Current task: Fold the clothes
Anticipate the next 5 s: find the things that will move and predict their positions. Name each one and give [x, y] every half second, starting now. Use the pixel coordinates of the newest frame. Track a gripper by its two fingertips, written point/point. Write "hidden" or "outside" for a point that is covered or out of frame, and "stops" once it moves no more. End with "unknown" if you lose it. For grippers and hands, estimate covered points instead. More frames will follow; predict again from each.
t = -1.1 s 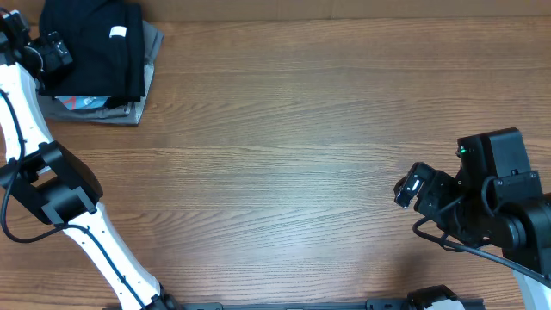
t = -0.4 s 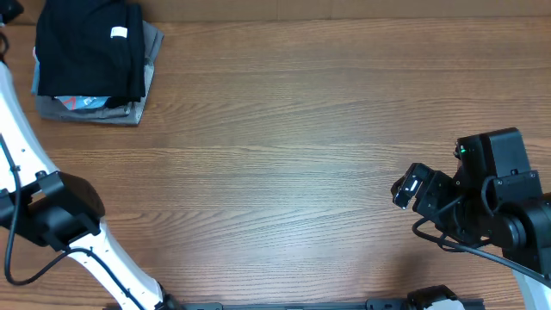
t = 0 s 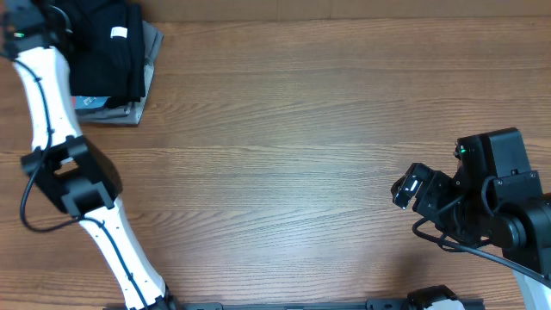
robot's left gripper: [74, 13]/[74, 13] [71, 29]/[104, 11] outside [76, 88]/[132, 73] [93, 188]/[160, 191] [107, 254]/[176, 263] [115, 263]/[181, 269] [126, 278]/[188, 282] stops
robot's right gripper: [393, 192]/[440, 219] [393, 192]/[439, 219] [391, 184]/[437, 209] [417, 224]/[463, 243] [412, 245]/[453, 262] [415, 227]/[456, 242] [415, 229]/[456, 245] [417, 231]/[459, 248] [437, 198]/[483, 209] [408, 167]/[451, 169] [396, 174]/[441, 171]

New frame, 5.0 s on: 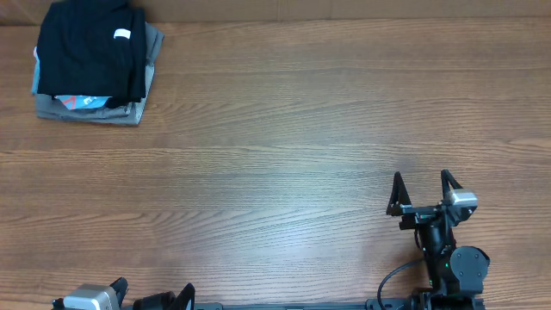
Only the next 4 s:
robot's left gripper: [127, 278]/[188, 282] [127, 278]/[188, 282] [127, 278]/[188, 282] [126, 268]/[185, 270] [140, 190]/[190, 194] [135, 184]/[179, 177] [132, 188]/[175, 178] stops

